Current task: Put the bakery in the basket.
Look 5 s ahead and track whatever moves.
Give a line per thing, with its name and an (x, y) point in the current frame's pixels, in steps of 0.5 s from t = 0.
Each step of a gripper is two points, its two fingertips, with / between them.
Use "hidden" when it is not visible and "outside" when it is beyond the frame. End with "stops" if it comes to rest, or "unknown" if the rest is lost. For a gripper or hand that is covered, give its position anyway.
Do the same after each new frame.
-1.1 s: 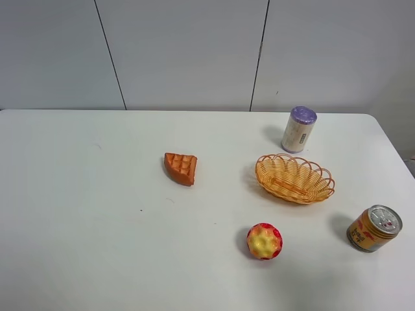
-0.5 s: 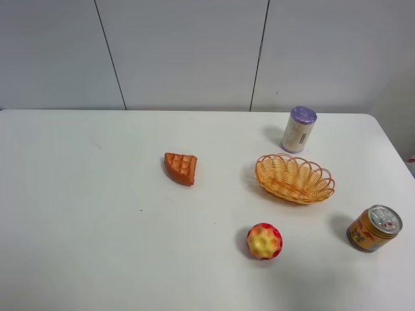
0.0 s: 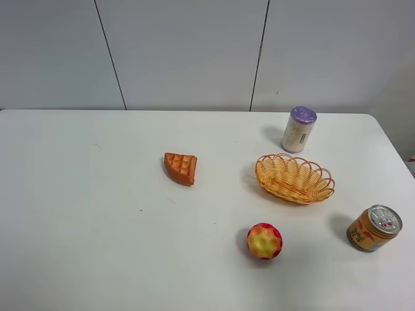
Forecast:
brown waffle wedge: (181, 168) (181, 168) (181, 168) (181, 168) (181, 168) (181, 168) (181, 169) (181, 151) (180, 120) (224, 127) (268, 153)
black robot gripper: outside outside (216, 115)/(242, 116) (158, 148)/(173, 143) (160, 165)/(174, 159) (163, 176)/(176, 169) (168, 180)/(182, 172) (169, 159)/(183, 151) (167, 126)/(182, 119) (211, 134)/(227, 128) (256, 161)/(272, 160)

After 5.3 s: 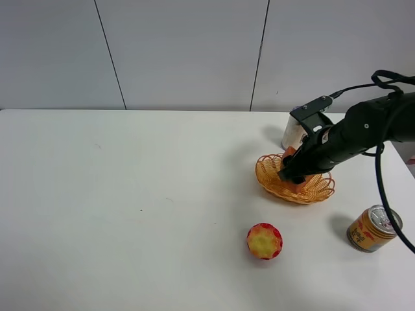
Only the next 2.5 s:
brown waffle wedge: (296, 170) (293, 178) stops
black robot gripper: (285, 179)/(302, 180) (278, 181)/(292, 185) outside outside outside outside

